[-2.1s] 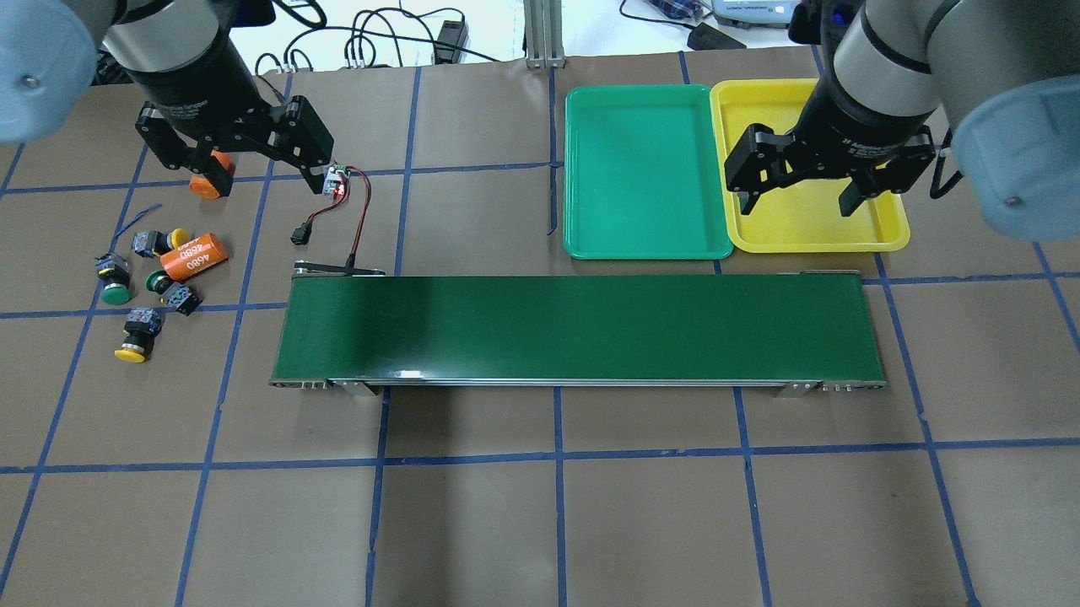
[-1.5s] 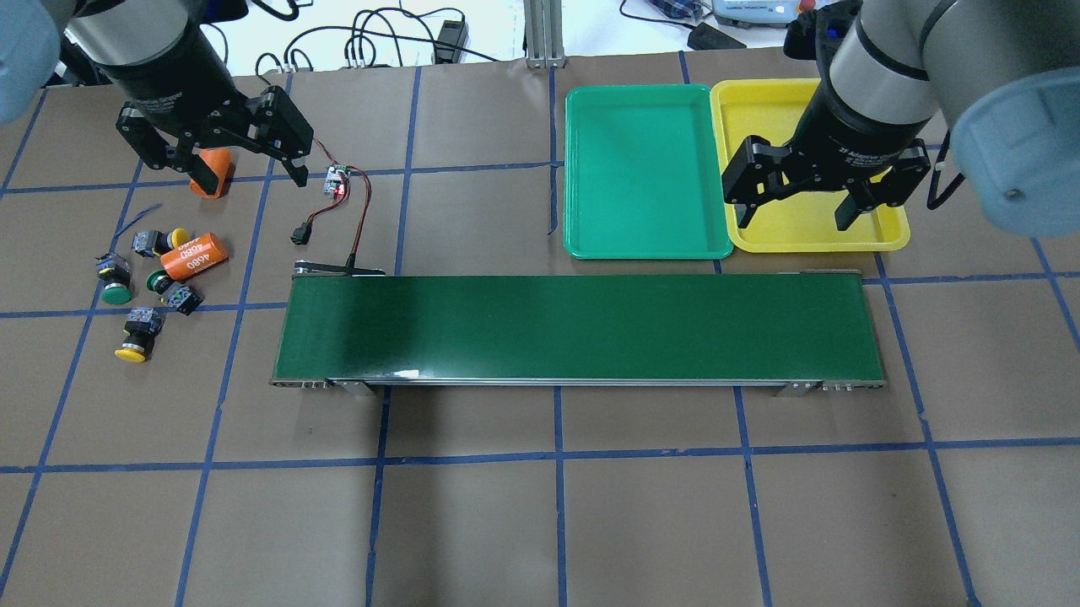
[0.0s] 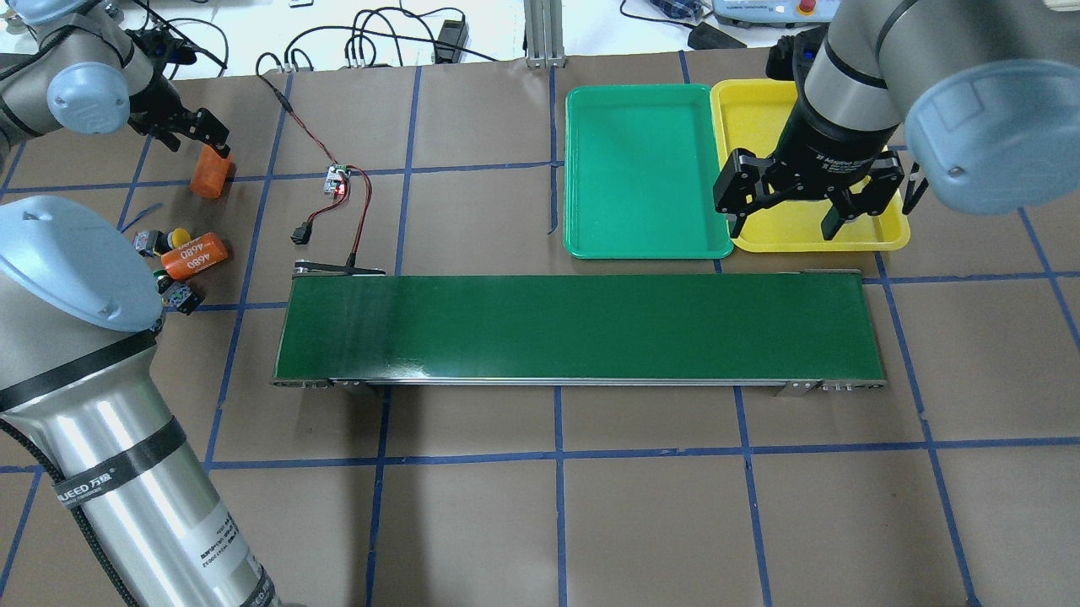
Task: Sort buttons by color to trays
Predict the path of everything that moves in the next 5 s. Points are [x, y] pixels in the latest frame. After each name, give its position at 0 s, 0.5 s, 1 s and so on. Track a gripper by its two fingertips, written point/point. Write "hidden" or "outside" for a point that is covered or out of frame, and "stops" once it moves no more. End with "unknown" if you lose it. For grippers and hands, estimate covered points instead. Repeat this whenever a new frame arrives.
plain orange cylinder: [211, 170] [211, 170] [238, 166] [283, 203] [330, 277] [357, 316] [369, 330] [380, 323] [392, 322] [405, 322] [418, 322]
robot's left gripper: [179, 148]/[225, 153] [198, 177]/[233, 176] [222, 164]/[246, 166] [278, 210]/[295, 224] [324, 282]/[328, 309] [353, 314]/[350, 344] [361, 314]/[357, 347] [337, 264]/[335, 322] [203, 219]/[214, 266] [182, 185]/[194, 224] [189, 185]/[202, 223]
robot's right gripper: [735, 231]/[820, 234] [735, 233]/[820, 235] [735, 234]/[819, 236] [734, 234]/[819, 236] [734, 234]/[819, 236] [734, 234]/[819, 236] [734, 234]/[819, 236] [734, 235]/[819, 237] [734, 235]/[819, 238] [731, 257]/[814, 260] [730, 256]/[812, 259]

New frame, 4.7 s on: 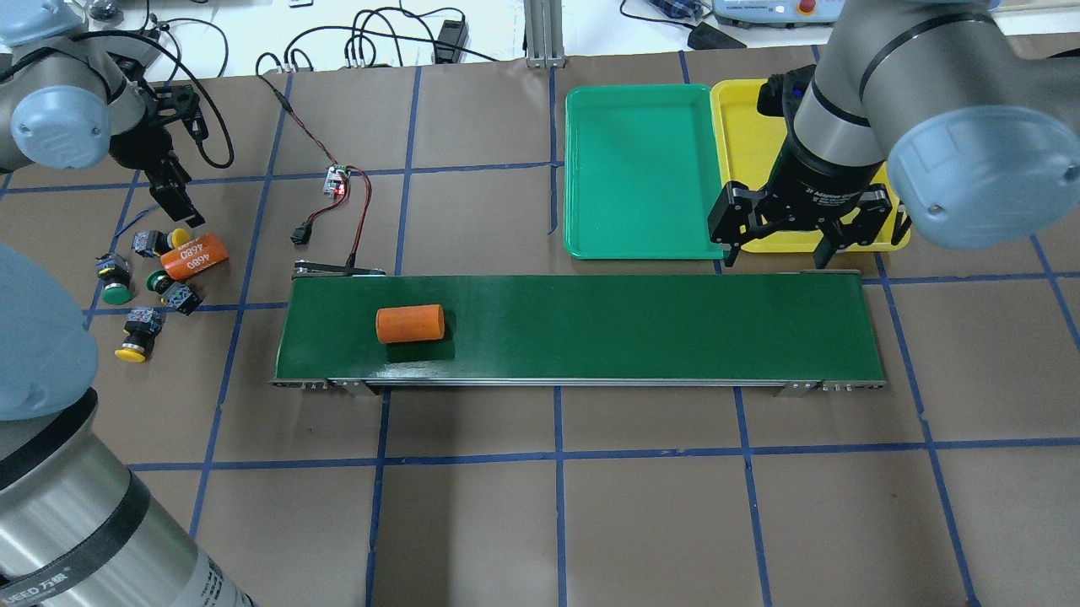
plain orange cylinder: [410, 322] [422, 322] [435, 322] [447, 322] [459, 322] [471, 322] [484, 322] [496, 322] [509, 322] [522, 322] [535, 322]
orange cylinder marked 4680: [194, 256] [194, 256] [194, 256] [194, 256] [194, 256] [204, 255] [221, 253] [237, 251] [277, 252] [321, 253] [349, 255]
robot's left gripper: [186, 184]/[198, 223] [191, 186]/[204, 223] [190, 190]/[203, 227] [193, 204]/[206, 240] [201, 236]/[212, 268] [206, 258]/[215, 282] [204, 249]/[209, 268] [246, 243]/[248, 268] [287, 244]/[289, 272] [333, 245]/[334, 274] [360, 247]/[362, 277]

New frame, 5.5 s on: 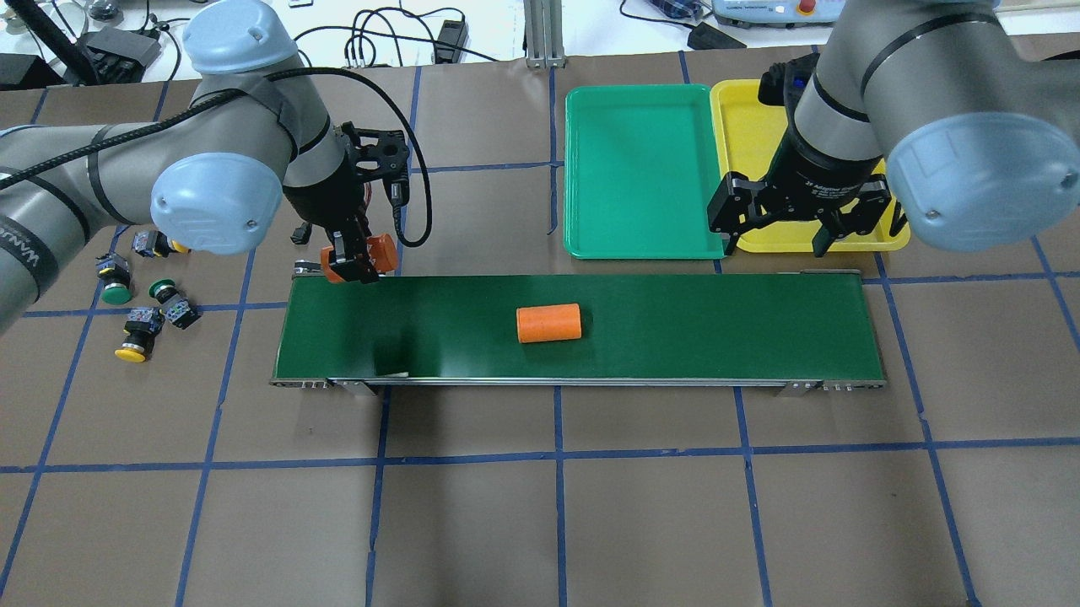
plain orange cylinder: [548, 322] [563, 322] [576, 322] [589, 322] [603, 322] [617, 322] [630, 322] [643, 322] [656, 322] [670, 322] [684, 322]
orange cylinder marked 4680: [358, 258] [361, 260] [361, 260] [362, 264] [364, 285] [370, 306] [384, 309] [397, 316] [409, 314] [422, 314] [436, 314]
robot's left gripper: [369, 250]/[371, 280] [372, 252]/[374, 281] [372, 252]/[374, 281] [373, 254]/[375, 283] [372, 278]/[373, 308] [378, 296]/[379, 325] [380, 285]/[385, 330] [317, 252]/[326, 305] [192, 254]/[215, 295] [142, 256]/[174, 288] [125, 216]/[150, 251]

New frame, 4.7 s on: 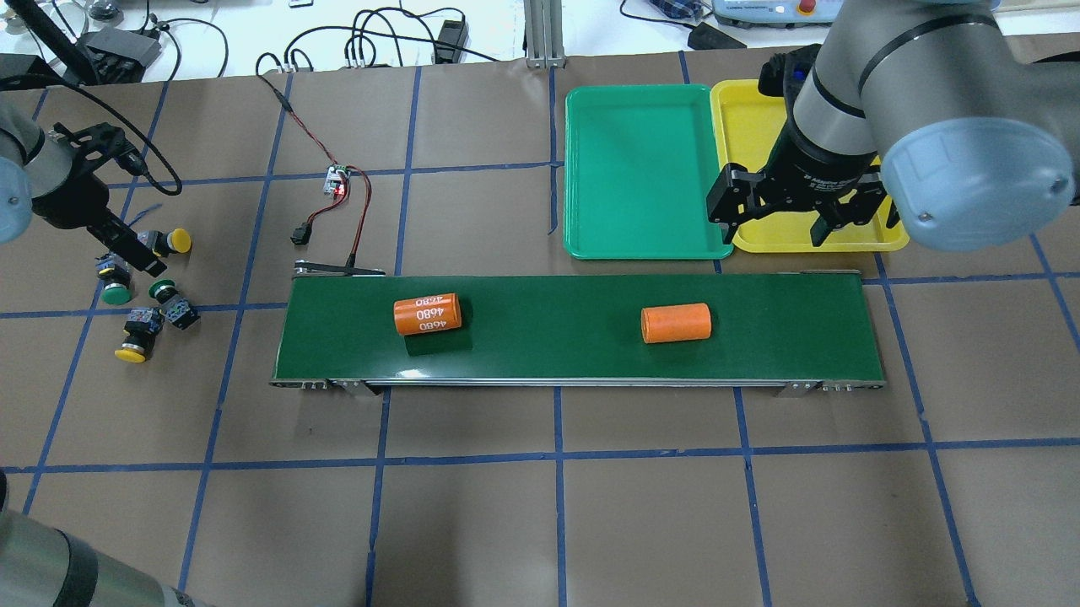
plain orange cylinder: [675, 322] [688, 322] [701, 322] [716, 322] [730, 322] [744, 322] [758, 322] [771, 322] [783, 322] [796, 322] [808, 322]
orange cylinder marked 4680: [427, 314] [440, 314] [453, 314] [467, 314] [479, 314] [492, 314] [505, 314] [518, 314] [530, 314] [542, 314] [553, 314]
yellow push button: [162, 243] [162, 243] [162, 243] [162, 243] [162, 243] [173, 243] [208, 244] [266, 280] [323, 306] [343, 322] [354, 322]
robot's left gripper: [128, 240]/[161, 271] [131, 208]/[147, 247] [142, 204]/[146, 245] [153, 218]/[156, 257] [147, 236]/[149, 265] [145, 237]/[146, 255] [177, 231]/[176, 250] [251, 278]/[250, 300] [307, 301]/[306, 326] [291, 281]/[292, 333] [178, 238]/[177, 290]
robot's right gripper: [728, 236]/[809, 239] [728, 239]/[810, 241] [728, 237]/[809, 239] [728, 235]/[809, 239] [728, 237]/[810, 240] [728, 236]/[810, 239] [728, 236]/[809, 238] [727, 235]/[809, 238] [727, 235]/[809, 238] [728, 233]/[809, 238] [725, 198]/[803, 213]

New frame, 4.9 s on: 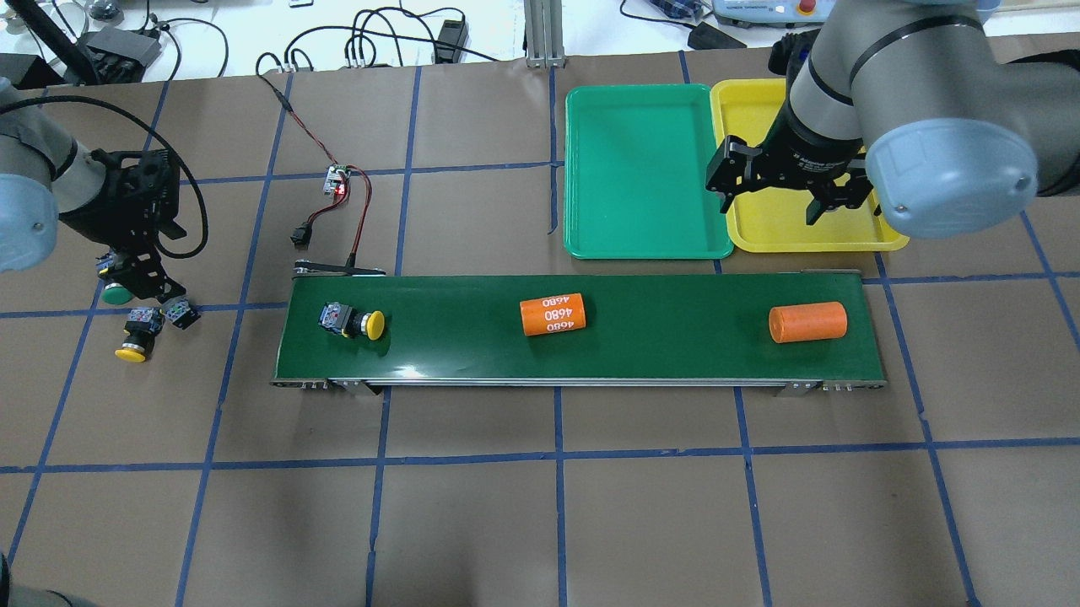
plain orange cylinder: [807, 322] [820, 321] [834, 320] [847, 320] [859, 320] [873, 320] [911, 315] [925, 312] stops
orange cylinder marked 4680: [552, 314] [565, 314] [578, 314] [590, 314] [602, 314] [613, 314] [626, 314] [638, 314] [649, 314] [661, 314] [674, 314]
yellow push button: [353, 322] [365, 322] [377, 322] [388, 322] [400, 322] [411, 322] [423, 322] [434, 322] [445, 322] [456, 322] [469, 322]
green push button: [174, 303] [174, 303] [174, 303] [171, 307] [170, 309] [174, 302] [200, 276] [277, 295] [322, 318] [339, 331] [352, 332]
robot's left gripper: [184, 240]/[183, 293] [174, 231]/[169, 280] [185, 260]/[179, 306] [175, 288]/[170, 333] [182, 292]/[177, 335] [188, 293]/[185, 319] [217, 272]/[216, 299] [296, 282]/[305, 307] [336, 318]/[354, 340] [331, 304]/[359, 333] [258, 253]/[294, 285]
robot's right gripper: [726, 207]/[804, 219] [724, 163]/[791, 197] [726, 160]/[791, 199] [726, 172]/[779, 227] [682, 193]/[715, 258] [655, 213]/[683, 278] [630, 232]/[652, 297] [628, 235]/[650, 300] [628, 236]/[648, 300] [627, 238]/[647, 302] [617, 247]/[638, 310]

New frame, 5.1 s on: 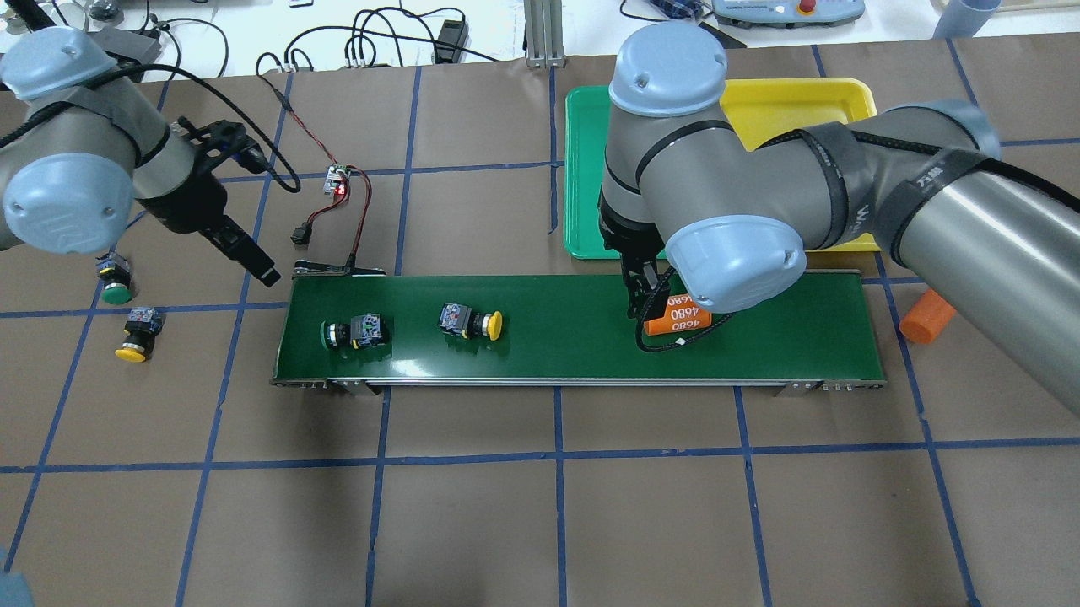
orange cylinder marked 4680: [677, 314] [690, 314] [703, 314] [715, 314] [729, 314] [742, 314] [756, 314] [771, 314] [783, 314] [796, 314] [807, 314]
yellow push button: [471, 322] [484, 322] [497, 322] [509, 322] [522, 322] [535, 322] [548, 322] [560, 322] [574, 322] [585, 320] [597, 320]
green push button: [354, 332] [367, 332] [379, 332] [392, 332] [405, 332] [418, 332] [431, 332] [444, 332] [456, 332] [468, 332] [479, 332]
yellow push button: [138, 336] [138, 336] [138, 336] [138, 336] [142, 339] [167, 320] [244, 305] [312, 323] [336, 331] [349, 330] [361, 330]
robot's left gripper: [236, 251]/[273, 281] [153, 260]/[193, 279] [128, 282]/[168, 296] [123, 301]/[166, 312] [130, 324]/[174, 328] [144, 318]/[166, 318] [241, 285]/[268, 282] [306, 315]/[333, 311] [322, 322]/[352, 317] [267, 272]/[330, 264] [146, 217]/[213, 215]
robot's right gripper: [616, 249]/[637, 311] [618, 246]/[638, 307] [622, 240]/[640, 302] [626, 239]/[643, 300] [633, 238]/[649, 299] [636, 247]/[649, 308] [632, 259]/[640, 319] [617, 267]/[622, 329] [599, 282]/[604, 343] [597, 291]/[602, 351] [597, 295]/[602, 354]

